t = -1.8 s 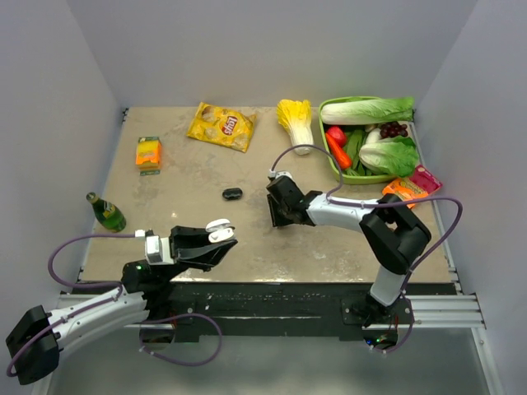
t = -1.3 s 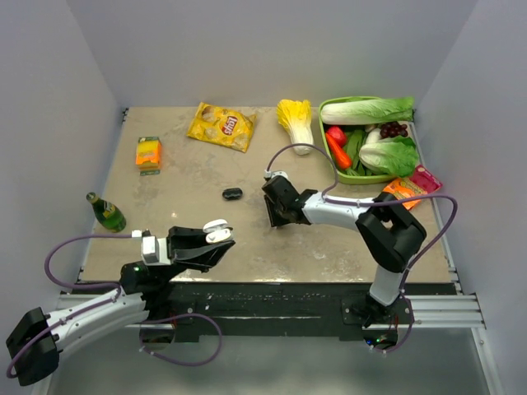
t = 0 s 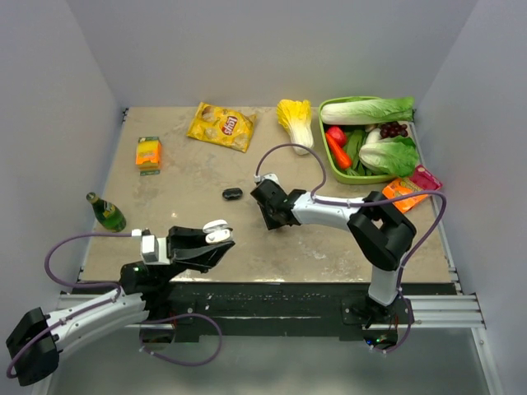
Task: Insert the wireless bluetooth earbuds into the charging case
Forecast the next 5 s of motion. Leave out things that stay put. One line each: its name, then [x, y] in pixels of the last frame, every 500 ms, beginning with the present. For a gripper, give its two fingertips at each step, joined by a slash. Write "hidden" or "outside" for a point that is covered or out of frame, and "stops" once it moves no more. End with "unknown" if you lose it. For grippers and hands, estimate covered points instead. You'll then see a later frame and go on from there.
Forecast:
white charging case: [217, 231] [217, 231] [225, 227] [241, 224] [254, 212] [257, 197] [253, 181] [261, 174] [268, 177] stops
white earbud: hidden hidden hidden [283, 190] [285, 186] [279, 177] [278, 174] stops
robot's left gripper: [232, 230]/[234, 240] [232, 231]/[234, 240] [237, 227]/[239, 236] [251, 225]/[254, 232] [261, 217]/[265, 225] [266, 194]/[271, 203] [260, 174]/[265, 183] [272, 176]/[276, 184] [280, 181]/[284, 188] [276, 184]/[280, 192] [276, 184]/[280, 192]
robot's right gripper: [272, 224]/[279, 222] [276, 225]/[276, 225] [282, 228]/[283, 227] [282, 191]/[282, 191] [292, 176]/[292, 176] [279, 171]/[280, 170] [276, 174]/[277, 173] [281, 172]/[282, 171] [285, 169]/[286, 168] [280, 170]/[280, 169] [279, 170]/[280, 169]

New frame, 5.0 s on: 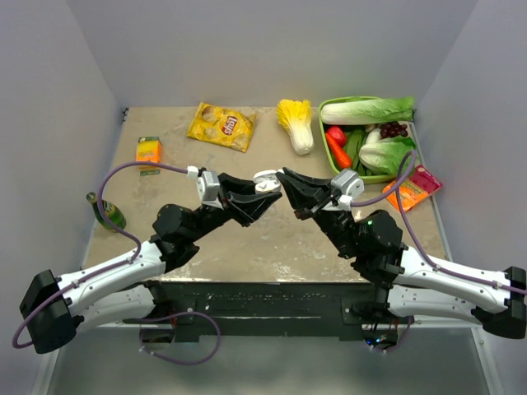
white charging case: [267, 181] [267, 180] [266, 180] [266, 179] [265, 180] [262, 184] [259, 188] [260, 185] [260, 181] stops
white earbud: [279, 172] [278, 174] [278, 175] [278, 176] [277, 178] [272, 182] [268, 185] [269, 183] [269, 179] [274, 179] [273, 179]
robot's right gripper: [279, 170]/[280, 170] [278, 172]/[279, 171] [276, 173]/[278, 171] [271, 180]/[283, 170] [284, 171]/[304, 157] [281, 172]/[302, 162] [278, 176]/[298, 165] [274, 179]/[294, 168] [273, 182]/[291, 171] [276, 184]/[295, 172] [276, 183]/[296, 172]

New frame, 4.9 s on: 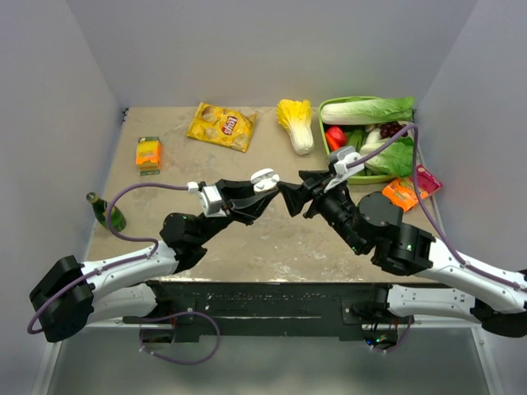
white charging case: [264, 180] [264, 180] [264, 179] [265, 179] [267, 179] [267, 179] [266, 180] [265, 202] [265, 213] [265, 218] [268, 202]
white earbud: [273, 179] [273, 179] [272, 178] [273, 178] [274, 179] [273, 179] [272, 181] [271, 204] hidden hidden hidden
robot's left gripper: [274, 180]/[279, 188] [273, 180]/[278, 188] [273, 179]/[278, 187] [272, 177]/[277, 185] [276, 179]/[281, 187] [276, 180]/[280, 187] [275, 180]/[280, 188] [274, 205]/[277, 213] [275, 221]/[277, 230] [274, 216]/[277, 224] [279, 194]/[284, 198]
robot's right gripper: [278, 181]/[298, 171] [264, 191]/[283, 179] [259, 191]/[277, 179] [254, 193]/[272, 181] [259, 191]/[276, 179] [259, 187]/[278, 177] [256, 189]/[274, 179] [278, 168]/[278, 168] [261, 191]/[261, 191] [264, 206]/[264, 206] [281, 207]/[292, 202]

